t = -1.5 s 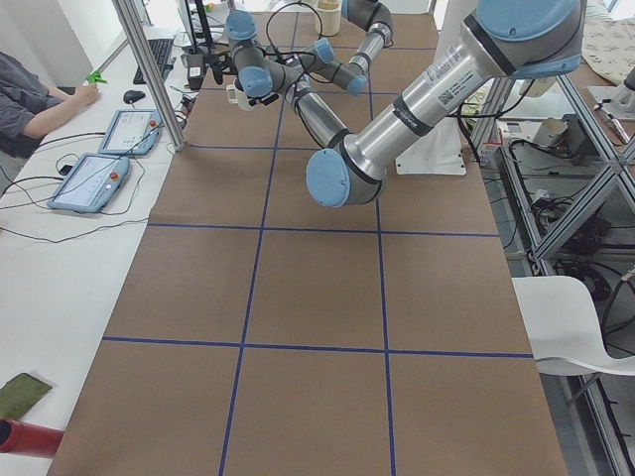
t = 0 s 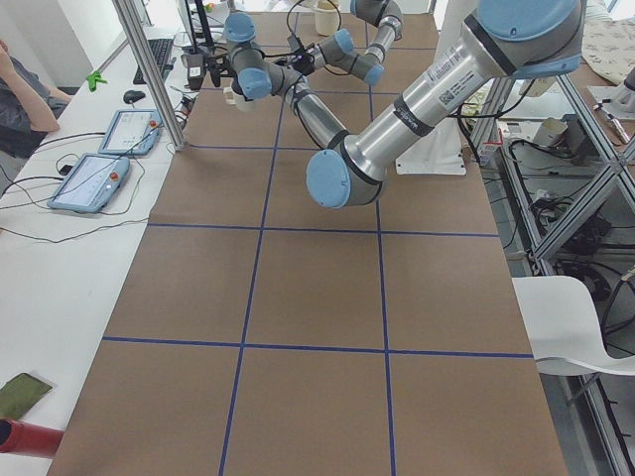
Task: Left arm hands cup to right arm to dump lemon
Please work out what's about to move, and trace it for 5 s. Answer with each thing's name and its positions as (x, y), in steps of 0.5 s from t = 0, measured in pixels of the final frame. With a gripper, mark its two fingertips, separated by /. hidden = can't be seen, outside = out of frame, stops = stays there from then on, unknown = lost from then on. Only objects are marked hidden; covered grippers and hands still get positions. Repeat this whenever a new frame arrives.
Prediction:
white cup with handle: (244, 97) (238, 104) (231, 112) (237, 157) (260, 213) (277, 244) (287, 259) (287, 264) stops
robot's left gripper: (247, 99)/(247, 98) (242, 102)/(241, 101) (231, 128)/(231, 127) (241, 171)/(241, 170) (262, 218)/(262, 217) (280, 254)/(280, 252) (286, 262)/(287, 260) (282, 267)/(286, 253) (258, 293)/(270, 266) (254, 327)/(270, 296) (263, 341)/(278, 309)
robot's right gripper: (271, 94)/(265, 78) (269, 87)/(263, 71) (269, 76)/(262, 62) (262, 69)/(257, 56) (258, 55)/(254, 45) (259, 36)/(258, 27) (261, 27)/(260, 17) (262, 22)/(261, 13) (270, 10)/outside (286, 4)/outside (314, 8)/outside

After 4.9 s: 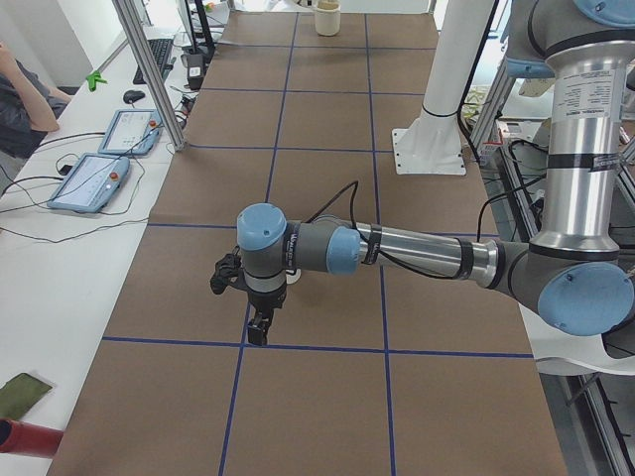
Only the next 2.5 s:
robot's left gripper: (262, 341)/(277, 308) (270, 340)/(283, 306) (273, 341)/(285, 307) (276, 344)/(288, 310) (277, 346)/(289, 312) (280, 349)/(292, 314)
robot's right gripper: (309, 6)/outside (326, 13)/(326, 5) stops

